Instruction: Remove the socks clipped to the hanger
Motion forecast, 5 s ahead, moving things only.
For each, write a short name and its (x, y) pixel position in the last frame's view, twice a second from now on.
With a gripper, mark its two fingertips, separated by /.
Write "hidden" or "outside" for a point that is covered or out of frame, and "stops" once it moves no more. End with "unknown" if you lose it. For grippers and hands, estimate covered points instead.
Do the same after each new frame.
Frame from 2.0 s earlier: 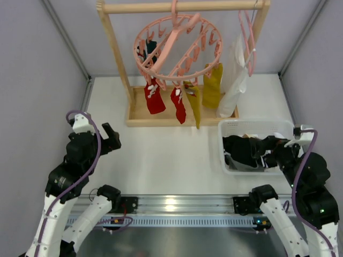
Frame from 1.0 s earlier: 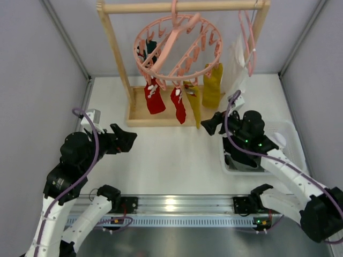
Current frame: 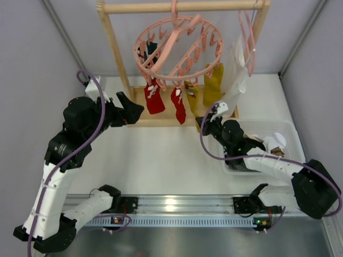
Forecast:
yellow sock: (193, 104) (184, 114) (182, 118) (184, 119) (185, 118) (185, 121) (192, 143) (227, 142) (257, 147) (270, 146) (274, 141)
yellow sock: (213, 86) (211, 89) (206, 96) (207, 97) (205, 95) (204, 95) (207, 95) (214, 89) (213, 82) (216, 78) (212, 74)
red sock: (178, 105) hidden hidden (169, 108) (165, 106) (164, 106) (166, 105) (181, 107) (184, 101) (190, 104) (194, 98)
red sock: (154, 97) (151, 94) (143, 89) (147, 90) (145, 89) (144, 89) (146, 90) (152, 95) (159, 97) (163, 105) (167, 102)
dark green reindeer sock: (143, 65) (142, 62) (154, 58) (157, 60) (154, 58) (154, 60) (153, 59) (150, 64) (145, 74) (145, 82) (142, 82)
dark green reindeer sock: (152, 57) (153, 55) (164, 53) (167, 53) (162, 50) (161, 50) (162, 51) (158, 57) (150, 61) (148, 69) (146, 71)
robot's left gripper: (125, 109)/(143, 107) (168, 100)/(193, 105) (167, 84)/(191, 87) (169, 84)/(187, 86) (167, 84)/(184, 85) (174, 86)/(180, 86) (175, 87)/(185, 87) (159, 98)/(183, 99) (140, 120)/(162, 121) (124, 127)/(147, 128) (114, 129)/(136, 127)
robot's right gripper: (196, 118)/(196, 118) (181, 133)/(182, 133) (181, 133)/(181, 133) (181, 132)/(181, 131) (181, 132)/(181, 132) (180, 134)/(180, 134) (192, 136)/(192, 136) (240, 132)/(240, 132) (273, 130)/(274, 131) (242, 117)/(262, 123) (187, 126)/(204, 120)

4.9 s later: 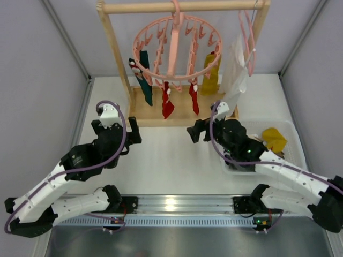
yellow sock: (211, 74) (215, 74) (212, 75) (215, 78) (211, 83) (213, 85) (213, 86) (213, 84) (212, 82) (216, 77) (212, 76)
red sock: (194, 98) (195, 99) (195, 102) (188, 111) (184, 115) (181, 117) (179, 118) (181, 121) (198, 132) (233, 128) (249, 134)
red sock: (167, 102) (166, 103) (164, 104) (166, 102) (158, 99) (155, 97) (156, 97) (156, 97) (158, 98) hidden (165, 102)
dark green reindeer sock: (142, 81) (145, 83) (142, 81) (143, 79) (145, 74) (147, 68) (145, 69) (142, 68) (144, 73) (146, 80) (142, 82)
dark green reindeer sock: (145, 71) (149, 72) (146, 72) (147, 69) (148, 64) (154, 59) (151, 60) (150, 59) (148, 62) (149, 70) (146, 72)
robot's left gripper: (114, 128)/(137, 126) (115, 130)/(138, 128) (133, 113)/(157, 111) (157, 96)/(181, 94) (170, 93)/(194, 92) (168, 88)/(189, 87) (171, 85)/(183, 84) (176, 84)/(180, 83) (178, 86)/(183, 85) (161, 101)/(184, 100) (136, 118)/(158, 118)
robot's right gripper: (188, 128)/(205, 121) (191, 114)/(199, 112) (191, 112)/(191, 112) (186, 125)/(186, 125) (184, 129)/(185, 129) (182, 131)/(182, 131) (180, 132)/(180, 132) (179, 133)/(179, 133) (193, 134)/(193, 134) (242, 123)/(242, 123) (243, 128)/(262, 134)

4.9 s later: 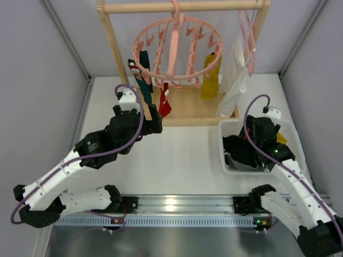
red sock: (165, 102) (171, 104) (165, 103) (166, 103) (163, 101) (163, 98) (165, 102) (164, 108) (164, 111) (163, 113) (161, 115)
dark green reindeer sock: (141, 81) (147, 86) (141, 82) (147, 83) (145, 81) (145, 80) (144, 80) hidden (139, 85) stops
robot's left gripper: (139, 116)/(161, 116) (124, 124)/(146, 124) (102, 126)/(123, 120) (107, 127)/(128, 122) (109, 127)/(129, 123) (109, 126)/(130, 122) (114, 120)/(134, 116) (132, 93)/(152, 88) (147, 90)/(169, 86) (153, 89)/(173, 88) (157, 86)/(170, 86)
robot's right gripper: (245, 129)/(262, 135) (210, 120)/(227, 120) (177, 121)/(196, 117) (163, 121)/(181, 114) (156, 118)/(173, 113) (159, 112)/(165, 111) (169, 116)/(169, 116) (167, 127)/(168, 127) (166, 131)/(166, 131) (160, 134)/(160, 134) (158, 135)/(158, 135)

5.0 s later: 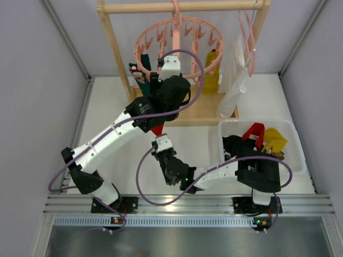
yellow sock: (212, 72) (213, 72) (212, 72) (213, 72) (215, 74) (213, 78) (216, 73) (215, 75) (215, 77) (214, 80) (215, 81)
red sock: (161, 115) (160, 144) (196, 137) (233, 130) (239, 138) stops
dark green reindeer sock: (140, 84) (142, 84) (141, 86) (142, 85) (145, 83) (141, 80) (145, 83) (142, 80) (139, 75) (143, 77) (147, 83)
robot's left gripper: (157, 86)/(170, 86) (159, 85)/(166, 85) (155, 91)/(178, 91) (130, 111)/(153, 109) (123, 116)/(146, 114) (127, 126)/(149, 123) (132, 129)/(150, 124) (141, 109)/(158, 105) (148, 98)/(150, 97) (146, 100)/(146, 100) (156, 113)/(156, 113)
robot's right gripper: (158, 136)/(158, 135) (163, 139)/(164, 139) (198, 136)/(198, 136) (238, 128)/(238, 128) (229, 130)/(250, 131) (203, 136)/(218, 129) (205, 139)/(216, 131) (203, 140)/(214, 132) (202, 142)/(213, 133) (201, 142)/(212, 133) (205, 143)/(215, 133)

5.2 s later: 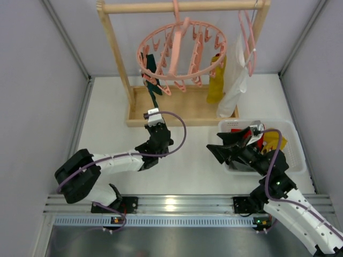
yellow sock: (217, 80) (208, 67) (194, 60) (198, 56) (194, 53) (184, 56) (176, 56) (176, 54) (176, 52) (175, 51) (173, 50)
dark green reindeer sock: (150, 88) (154, 99) (167, 106) (177, 106) (189, 108) (199, 109) (203, 111) hidden hidden hidden hidden
dark green reindeer sock: (153, 74) (142, 86) (148, 97) (148, 95) (156, 100) (165, 104) (169, 106) (170, 105) (170, 105) (170, 105) (173, 104)
robot's left gripper: (158, 118)/(158, 118) (167, 127)/(167, 127) (182, 127)/(182, 127) (201, 126)/(201, 126) (214, 125)/(214, 125) (224, 127)/(224, 127) (227, 127)/(227, 127) (227, 127)/(227, 127) (227, 128)/(227, 128) stops
robot's right gripper: (208, 144)/(218, 133) (212, 143)/(222, 134) (224, 131)/(240, 124) (235, 117)/(254, 112) (225, 107)/(245, 100) (212, 100)/(230, 92) (188, 90)/(208, 81) (186, 90)/(201, 81) (187, 86)/(199, 79) (187, 84)/(196, 79) (189, 83)/(194, 81)

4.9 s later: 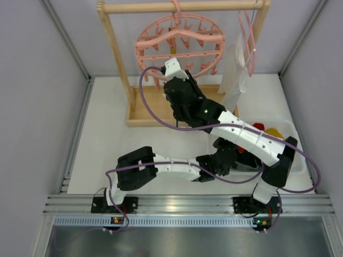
yellow sock: (173, 50) (174, 50) (174, 51) (173, 56) (175, 56) (179, 55) (180, 55) (183, 58) (185, 59) (186, 58) (187, 58)
dark green reindeer sock: hidden hidden (204, 134) (208, 140) (214, 143) (234, 141) (256, 143) (247, 150) hidden hidden (246, 150)
dark green reindeer sock: (173, 104) (169, 104) (170, 104) (170, 104) (165, 105) (162, 104) (158, 103) (158, 102) (156, 102) (155, 100) (152, 99)
robot's left gripper: (225, 129)/(225, 129) (224, 129)/(224, 129) (220, 132)/(220, 132) (212, 139)/(212, 139) (209, 145)/(209, 145) (235, 136)/(235, 136) (256, 133)/(261, 137) (226, 131)/(244, 145) (175, 140)/(194, 148) (134, 141)/(154, 140) (111, 134)/(131, 127)
robot's right gripper: (189, 83)/(194, 81) (187, 83)/(192, 81) (184, 84)/(189, 82) (178, 87)/(194, 80) (191, 96)/(216, 87) (239, 101)/(267, 99) (265, 105)/(294, 107) (254, 107)/(283, 108) (216, 112)/(240, 108) (180, 118)/(199, 110) (157, 123)/(174, 115)

